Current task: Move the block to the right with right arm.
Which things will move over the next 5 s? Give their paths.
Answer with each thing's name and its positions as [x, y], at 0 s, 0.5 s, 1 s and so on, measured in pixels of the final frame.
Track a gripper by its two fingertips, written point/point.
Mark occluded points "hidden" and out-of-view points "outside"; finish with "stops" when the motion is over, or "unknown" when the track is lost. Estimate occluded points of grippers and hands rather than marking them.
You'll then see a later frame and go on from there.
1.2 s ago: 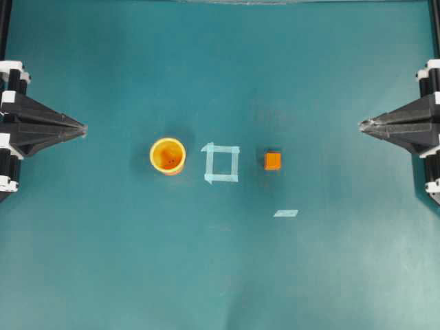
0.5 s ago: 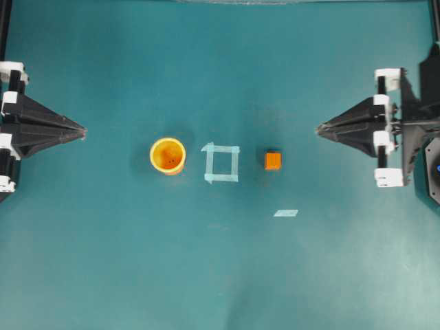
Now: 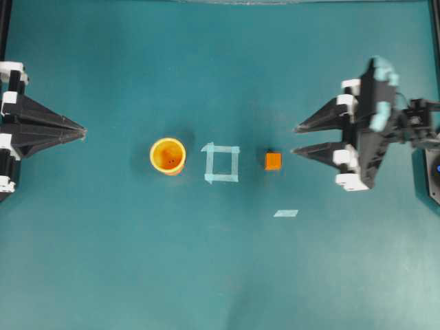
orange block: [273, 161] [273, 161] [273, 161] [273, 161] [275, 161] [278, 161] [289, 154] [324, 149] [376, 150] [427, 152] hidden
robot's right gripper: [295, 161]/[298, 120] [273, 173]/[271, 131] [269, 178]/[268, 138] [267, 177]/[266, 141] [266, 184]/[264, 154] [273, 178]/[272, 146] [283, 173]/[281, 139] [317, 166]/[316, 131] [376, 161]/[375, 124] [425, 169]/[424, 134] outside

